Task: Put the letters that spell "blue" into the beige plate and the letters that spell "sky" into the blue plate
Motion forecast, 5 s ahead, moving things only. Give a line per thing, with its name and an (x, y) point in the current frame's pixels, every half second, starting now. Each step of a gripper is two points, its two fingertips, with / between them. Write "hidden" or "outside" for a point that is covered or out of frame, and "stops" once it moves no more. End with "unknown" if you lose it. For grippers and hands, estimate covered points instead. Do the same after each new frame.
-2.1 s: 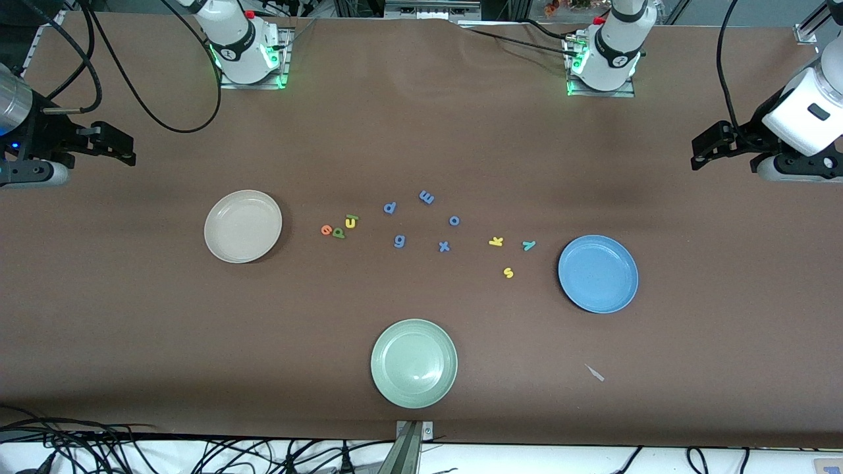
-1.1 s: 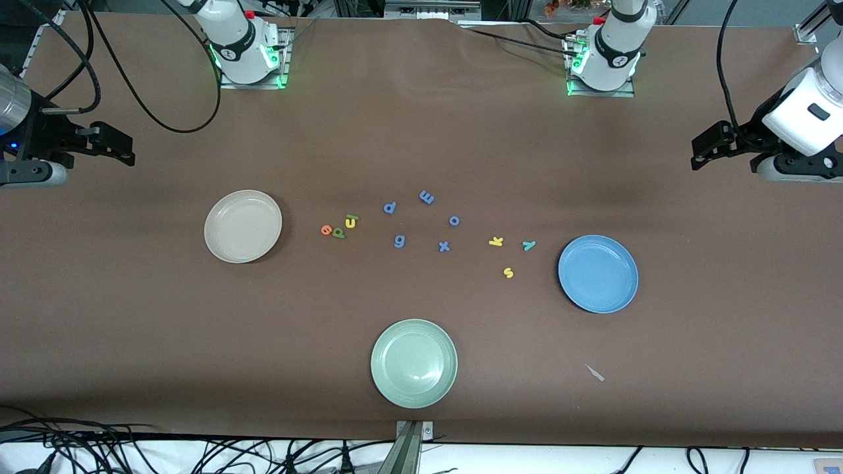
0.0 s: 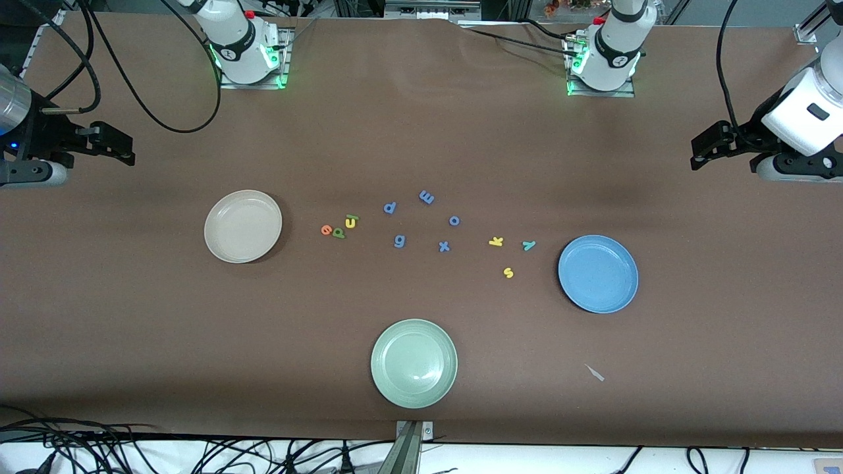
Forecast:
robot's left gripper: (694, 164)/(749, 166) (671, 165)/(725, 170) (624, 192)/(672, 199) (552, 239)/(593, 232) (507, 274)/(539, 261) (499, 276)/(520, 266) (493, 280)/(514, 271) (499, 276)/(507, 273) (536, 275)/(544, 272) (588, 270)/(597, 268) (554, 266)/(587, 264)
robot's right gripper: (75, 163)/(131, 160) (69, 163)/(125, 161) (120, 178)/(170, 174) (178, 212)/(224, 211) (248, 241)/(286, 246) (284, 232)/(318, 239) (295, 230)/(327, 238) (298, 231)/(330, 238) (299, 230)/(331, 237) (297, 231)/(330, 237) (291, 234)/(324, 239)

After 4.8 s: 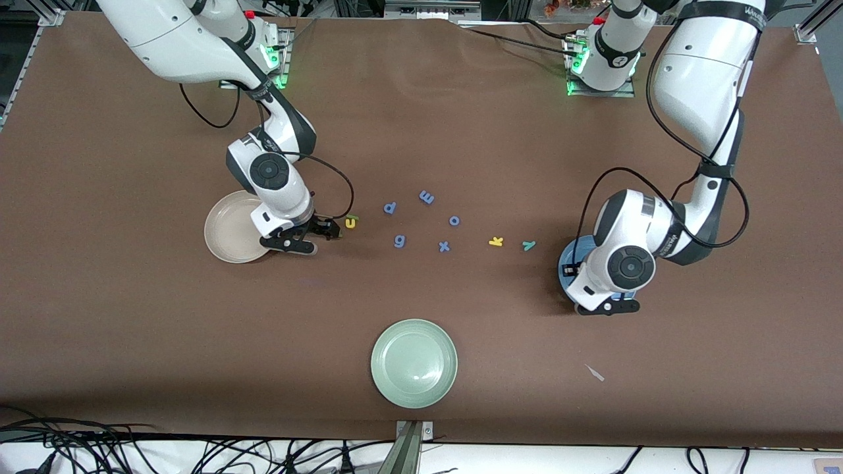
teal letter y: (528, 245) hidden hidden hidden hidden hidden hidden hidden hidden (582, 254) (582, 254)
robot's left gripper: (573, 269)/(599, 267) (520, 250)/(556, 249) (514, 251)/(544, 244) (514, 247)/(540, 241) (518, 245)/(536, 240) (522, 245)/(534, 242) (547, 246)/(561, 244) (589, 254)/(603, 254) (575, 253)/(601, 253) (523, 241)/(559, 242) (480, 233)/(514, 238)
robot's right gripper: (295, 233)/(328, 238) (290, 235)/(322, 240) (298, 228)/(329, 237) (305, 228)/(330, 235) (310, 230)/(322, 233) (281, 232)/(292, 233) (240, 235)/(260, 235) (268, 235)/(304, 240) (308, 238)/(340, 246) (317, 240)/(341, 247) (329, 243)/(332, 244)

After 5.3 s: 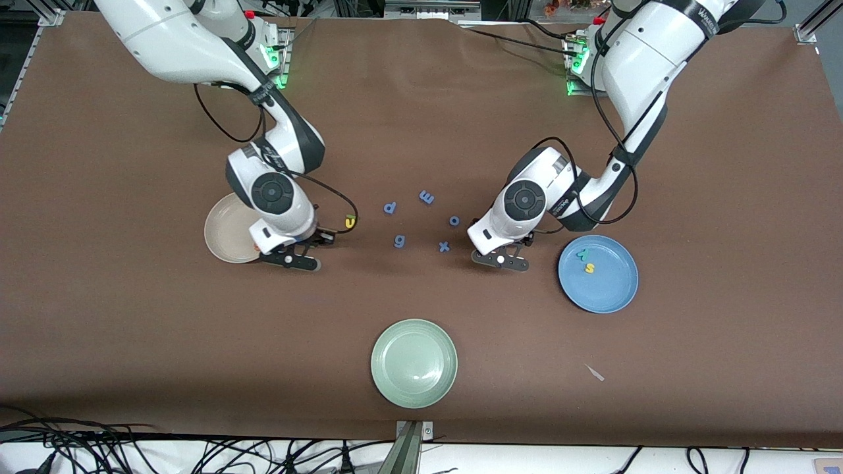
robot's left gripper: (480, 235)/(513, 242) (478, 234)/(507, 240) (482, 237)/(508, 243) (488, 239)/(501, 242) (497, 245)/(511, 248) (550, 253)/(564, 257) (596, 261)/(612, 268) (599, 260)/(621, 270) (613, 259)/(653, 275) (654, 242)/(705, 258) (692, 229)/(748, 241)
robot's right gripper: (312, 242)/(315, 243) (252, 225)/(257, 225) (261, 227)/(282, 229) (313, 222)/(343, 230) (331, 222)/(361, 227) (336, 225)/(363, 228) (343, 225)/(358, 227) (339, 228)/(348, 229) (258, 232)/(268, 231) (221, 229)/(244, 226) (284, 212)/(310, 217)

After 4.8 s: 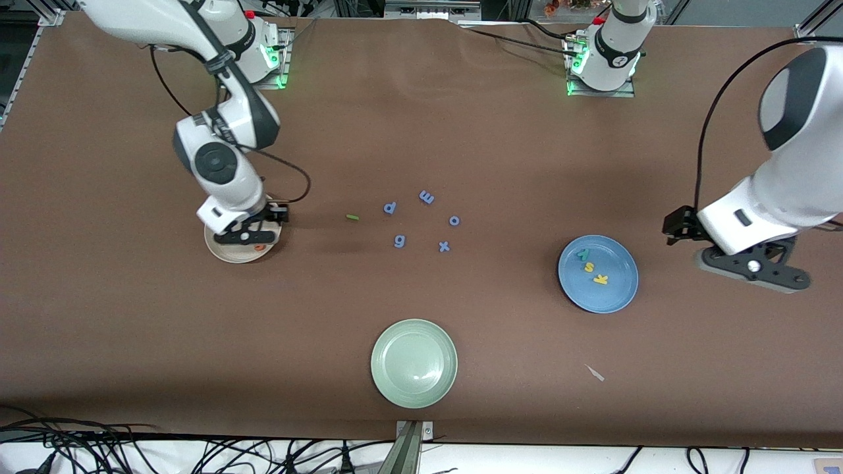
green letter l: (352, 217) (352, 217) hidden hidden hidden hidden hidden hidden hidden hidden (238, 226)
robot's left gripper: (671, 240)/(726, 255) (703, 217)/(758, 226) (692, 192)/(743, 193) (703, 187)/(753, 186) (700, 184)/(750, 183) (696, 181)/(747, 181) stops
robot's right gripper: (250, 223)/(278, 223) (315, 210)/(339, 219) (337, 208)/(359, 219) (339, 212)/(360, 222) (344, 215)/(362, 224) (348, 218)/(358, 223) (348, 218)/(358, 223) (328, 222)/(339, 227) (251, 225)/(265, 226) (214, 213)/(243, 213) (197, 201)/(241, 202)

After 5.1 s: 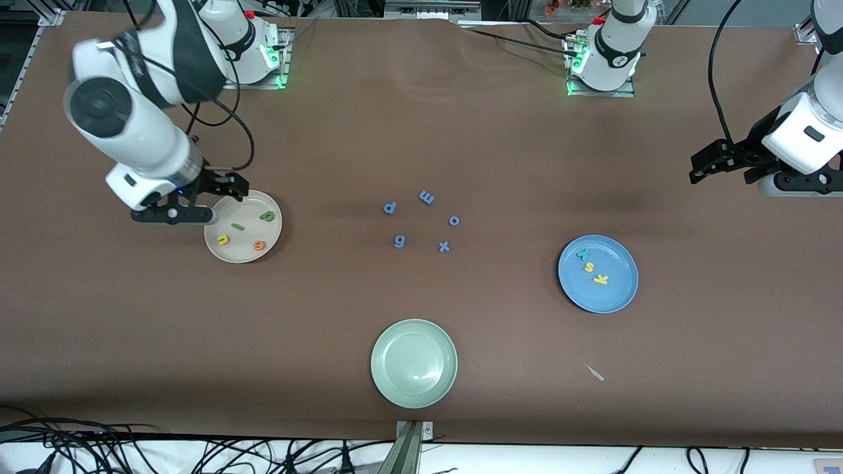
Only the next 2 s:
robot's right gripper: (194, 197)/(238, 198) (125, 166)/(173, 164) (111, 154)/(161, 151) (106, 156)/(157, 153) (96, 155)/(147, 153)

